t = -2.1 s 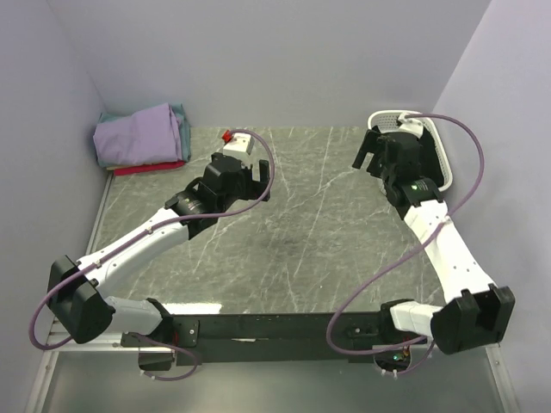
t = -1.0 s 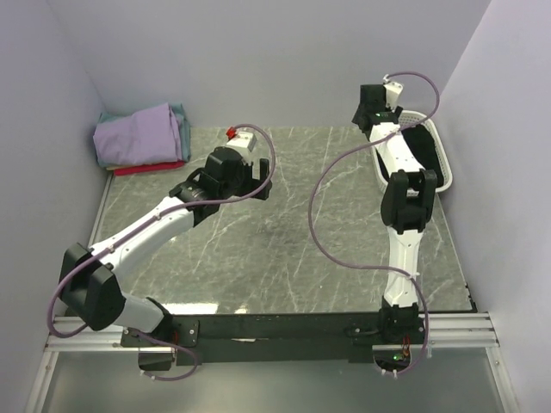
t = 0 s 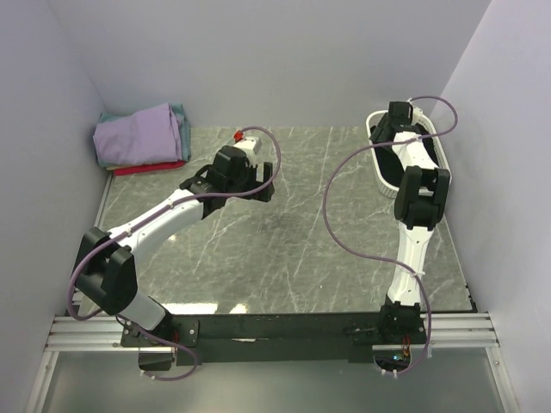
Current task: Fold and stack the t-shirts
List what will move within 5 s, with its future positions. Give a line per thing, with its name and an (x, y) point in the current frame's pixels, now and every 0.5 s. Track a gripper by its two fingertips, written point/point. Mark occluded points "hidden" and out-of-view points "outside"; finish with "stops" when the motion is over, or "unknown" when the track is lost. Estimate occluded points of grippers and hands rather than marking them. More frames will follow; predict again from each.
black floral t-shirt: (409, 157) (406, 159) (397, 158) (372, 135) (357, 123) (288, 188) (274, 239) stops
white perforated basket: (408, 153) (405, 153) (399, 156) (381, 156) (378, 156) (379, 155) (379, 155) (379, 155) (381, 155) (399, 153) (408, 152)
robot's left gripper: (247, 185)/(273, 190) (249, 187)/(275, 192) (250, 188)/(276, 193) (252, 189)/(278, 193) (237, 180)/(265, 181) (213, 171)/(243, 167) (215, 175)/(245, 171) (219, 178)/(248, 174) stops
robot's right gripper: (376, 140)/(395, 151) (380, 149)/(389, 154) (384, 150)/(385, 150) (381, 110)/(382, 110) (357, 83)/(359, 84) (290, 171)/(292, 170) (286, 173)/(309, 169) (305, 158)/(325, 161) (315, 152)/(335, 157) (333, 156)/(354, 162) (341, 148)/(363, 155)

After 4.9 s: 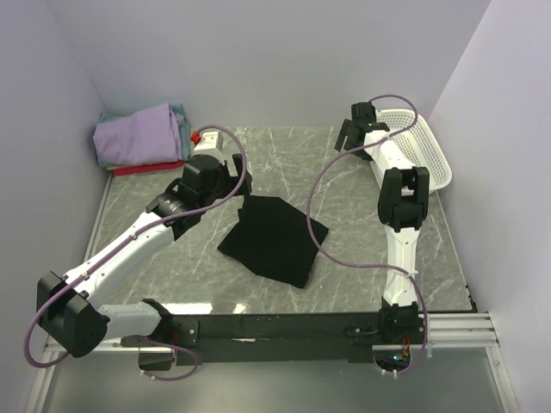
black floral t-shirt: (274, 239) (274, 239) (274, 239) (274, 239) (274, 239) (267, 235) (260, 230) (249, 219) (280, 219) (294, 222) (294, 223)
robot's left gripper: (220, 180)/(250, 177) (213, 188)/(242, 182) (170, 193)/(195, 173) (165, 200)/(188, 179) (164, 200)/(186, 178) (161, 200)/(184, 178) (162, 199)/(184, 177) (157, 200)/(178, 177) (168, 196)/(191, 175) (210, 210)/(234, 199) (214, 227)/(239, 220)
robot's right gripper: (341, 150)/(363, 157) (326, 163)/(349, 167) (285, 203)/(309, 195) (259, 263)/(278, 245) (236, 267)/(252, 245) (241, 262)/(250, 248) (241, 213)/(241, 213) (239, 150)/(239, 150) (336, 148)/(336, 148) (341, 156)/(342, 156) (335, 161)/(336, 161)

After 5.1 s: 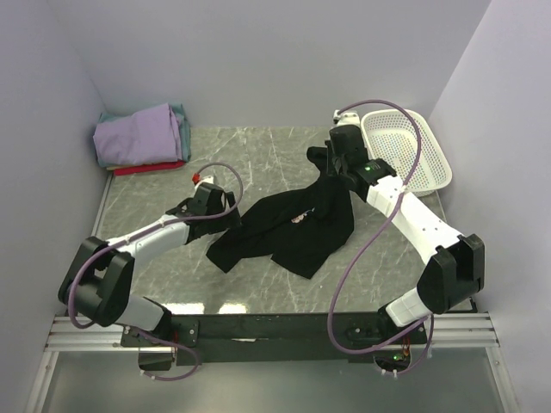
black floral t-shirt: (294, 223) (294, 223) (295, 222) (298, 214) (278, 191) (288, 223) (331, 246) (344, 249) stops
robot's left gripper: (214, 228)/(239, 221) (219, 237)/(245, 233) (227, 242)/(232, 242) (222, 214)/(222, 214) (169, 155)/(169, 155) (118, 174)/(127, 171) (201, 189)/(208, 189) (236, 243)/(253, 247) (260, 285)/(273, 295) (261, 279)/(274, 291) (273, 289)/(274, 290)
robot's right gripper: (335, 161)/(336, 161) (335, 162)/(335, 162) (334, 163)/(335, 163) (343, 162)/(344, 162) (385, 159)/(386, 159) (417, 177)/(418, 176) (358, 186)/(359, 186) (366, 174)/(367, 174) stops

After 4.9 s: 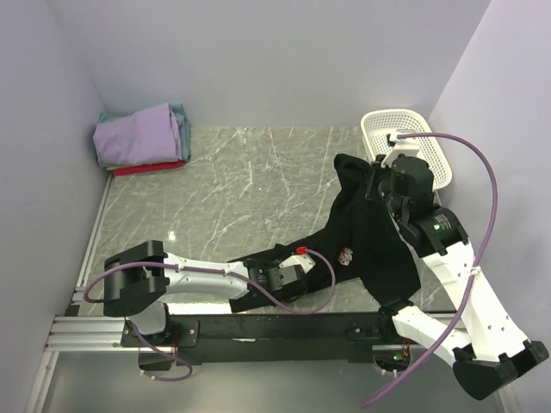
black floral t-shirt: (344, 247) (347, 243) (314, 222) (313, 229) (313, 232) (310, 232) (292, 228) (276, 234) (282, 243) (288, 231) (282, 212)
robot's left gripper: (271, 287)/(275, 291) (272, 265)/(272, 265) (225, 215)/(225, 215) (209, 224)/(209, 224) (215, 230)/(216, 230) (232, 239)/(232, 239) (183, 199)/(183, 199) (118, 199)/(118, 199) (194, 190)/(194, 190) (203, 177)/(203, 177) (216, 150)/(216, 150)
robot's right gripper: (367, 174)/(368, 174) (369, 175)/(370, 175) (382, 172)/(383, 172) (379, 172)/(381, 172) (377, 172)/(378, 172) (376, 172)/(377, 172) (388, 173)/(390, 173) (419, 181)/(420, 181) (363, 174)/(364, 174) (351, 168)/(352, 168) (353, 148)/(354, 148)

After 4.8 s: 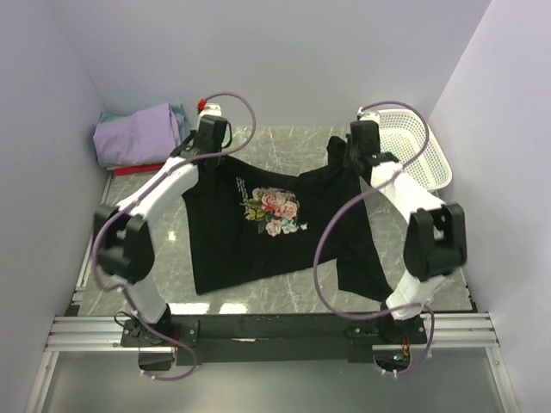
black floral t-shirt: (282, 220) (281, 203) (281, 194) (281, 194) (281, 194) (280, 194) (277, 194) (267, 206) (259, 230) (257, 241) (257, 242)
robot's left gripper: (208, 153)/(208, 153) (213, 142)/(214, 142) (196, 133)/(221, 135) (230, 197)/(254, 198) (229, 237)/(253, 239) (219, 243)/(244, 244) (232, 245)/(232, 245) (211, 235)/(211, 235) (191, 252)/(203, 252) (200, 241)/(213, 241) (225, 232)/(237, 233)
robot's right gripper: (352, 157)/(353, 157) (351, 133)/(358, 135) (351, 137)/(368, 140) (337, 180)/(357, 182) (344, 211)/(365, 214) (348, 223)/(367, 226) (354, 227)/(355, 228) (326, 232)/(327, 232) (316, 262)/(319, 262) (331, 231)/(352, 234) (328, 221)/(343, 222)

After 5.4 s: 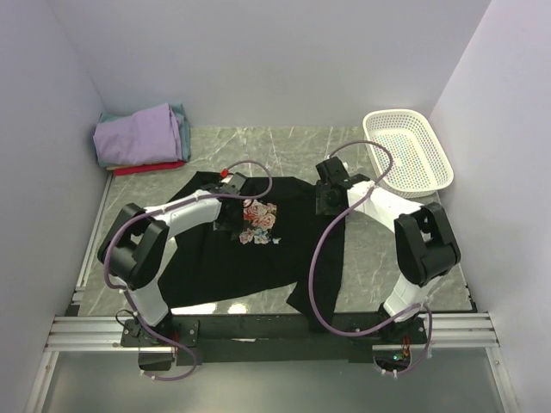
robot's left gripper: (225, 230)/(236, 229) (229, 229)/(240, 229) (227, 227)/(237, 226) (227, 226)/(237, 225) (227, 226)/(237, 225) (227, 226)/(237, 225) (227, 226)/(237, 225) (227, 227)/(237, 226) (218, 221)/(230, 219) (210, 218)/(222, 216) (188, 215)/(207, 207)
robot's right gripper: (321, 214)/(335, 214) (329, 219)/(330, 219) (351, 217)/(353, 217) (322, 215)/(336, 215) (318, 229)/(330, 228) (330, 227)/(330, 227) (371, 233)/(371, 233) (370, 235)/(392, 241) (339, 196)/(359, 202) (330, 198)/(344, 204) (334, 196)/(334, 196)

